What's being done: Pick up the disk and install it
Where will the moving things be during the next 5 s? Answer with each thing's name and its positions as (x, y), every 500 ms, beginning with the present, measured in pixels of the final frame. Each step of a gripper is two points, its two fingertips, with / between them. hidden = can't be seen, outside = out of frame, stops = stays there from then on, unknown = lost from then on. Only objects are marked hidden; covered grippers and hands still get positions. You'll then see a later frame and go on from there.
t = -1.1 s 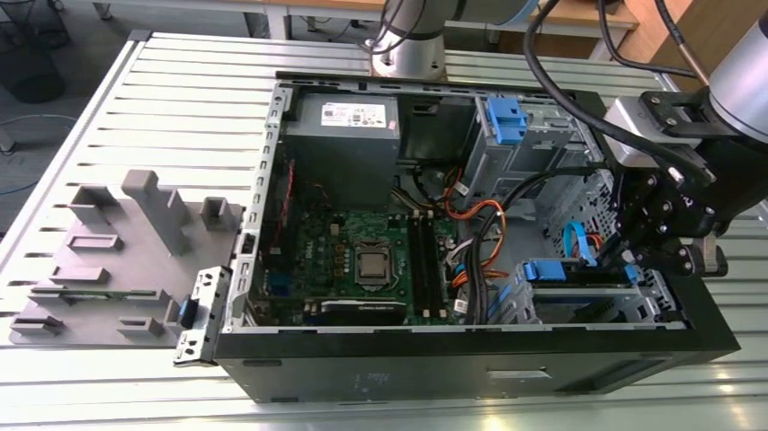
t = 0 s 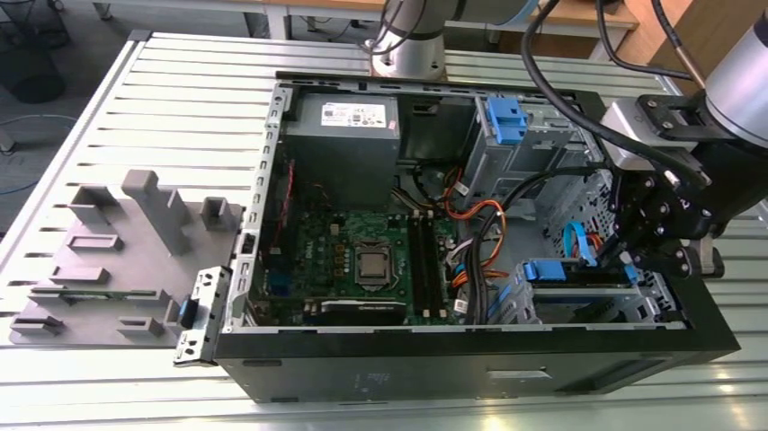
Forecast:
gripper: (615, 256)/(617, 261) (614, 256)/(616, 262) (612, 258)/(615, 263) (612, 258)/(615, 264) (611, 259)/(614, 265) (611, 259)/(614, 265) (610, 256)/(615, 268) (615, 250)/(621, 263) (623, 242)/(630, 254) stops

